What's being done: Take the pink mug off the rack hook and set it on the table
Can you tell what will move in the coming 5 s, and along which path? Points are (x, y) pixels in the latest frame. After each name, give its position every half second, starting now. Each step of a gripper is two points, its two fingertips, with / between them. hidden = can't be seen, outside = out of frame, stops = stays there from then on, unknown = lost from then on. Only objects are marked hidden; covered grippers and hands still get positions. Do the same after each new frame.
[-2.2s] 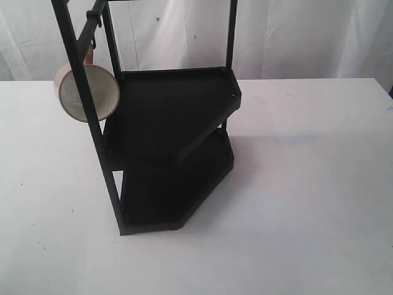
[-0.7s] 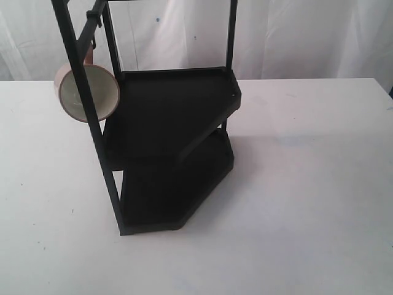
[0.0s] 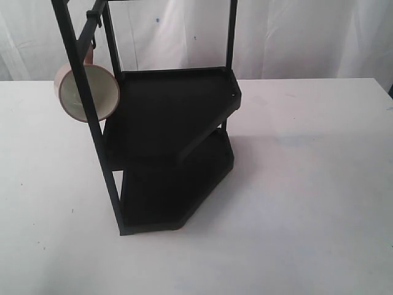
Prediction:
pink mug: (87, 91) (87, 91) (87, 91) (87, 91) (87, 91) (87, 91) (87, 91) (89, 88) (91, 86) (91, 86) (95, 80)
robot's left gripper: outside outside (3, 112)/(29, 118) (29, 95)/(69, 102) (31, 83)/(71, 95) (42, 87)/(80, 100) (47, 96)/(83, 112) (53, 102)/(81, 108) (62, 104)/(84, 107) (52, 93)/(97, 94) (72, 96)/(89, 98)

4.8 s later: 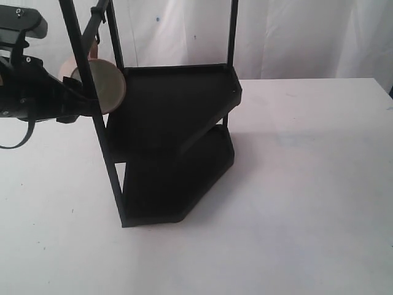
pink mug: (93, 84) (98, 76) (92, 84) (91, 85) (91, 85) (91, 85) (91, 85) (94, 83) (95, 82) (95, 79) (97, 76)
robot's left gripper: (62, 98)/(98, 99) (79, 97)/(82, 97) (46, 62)/(49, 62) (15, 81)/(18, 80) (50, 101)/(52, 99) (65, 91)/(67, 89) (64, 72)/(76, 67) (65, 82)/(91, 76) (59, 73)/(84, 67) (69, 85)/(93, 80) (78, 80)/(80, 80)

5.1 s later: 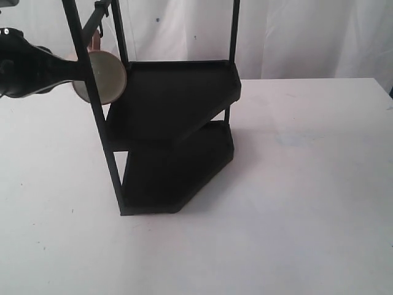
robot's left gripper: (72, 72)/(74, 72) (30, 30)/(33, 30) (6, 63)/(9, 62) (45, 58)/(47, 57) (27, 70)/(29, 69) (30, 40)/(35, 38) (59, 21)/(74, 15) (65, 30)/(80, 40) (69, 6)/(78, 17) (89, 28)/(97, 50) (93, 20)/(102, 39)

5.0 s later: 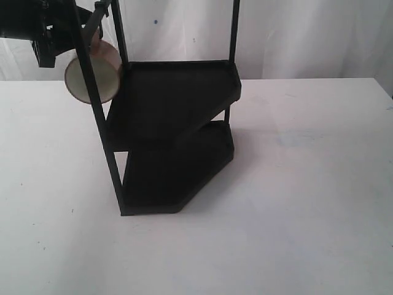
pink mug: (94, 71) (100, 73) (101, 74) (83, 71) (69, 65) (46, 71) (55, 62) (60, 64) (58, 75) (39, 84) (49, 96)
black two-tier rack: (166, 117) (173, 116) stops
robot's left gripper: (93, 19)/(102, 38) (108, 27)/(114, 44) (112, 41)/(113, 46) (97, 37)/(98, 43) (83, 35)/(85, 39) (47, 43)/(51, 45) (45, 40)/(50, 40) (47, 57)/(52, 56) (51, 58)/(55, 57) (13, 78)/(20, 76) (10, 76)/(18, 73)

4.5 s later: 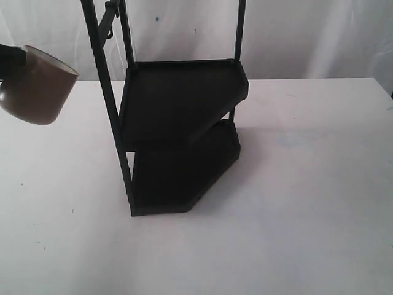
pink mug: (37, 85) (49, 97) (62, 108) (80, 132) (98, 157) (102, 162) (104, 167) stops
robot's left gripper: (12, 77)/(20, 76) (8, 76)/(15, 72) (33, 93)/(38, 90) (56, 136)/(61, 132) (80, 155)/(85, 152) (81, 159)/(86, 157) (72, 160)/(94, 151) (11, 138)/(17, 135) outside outside outside

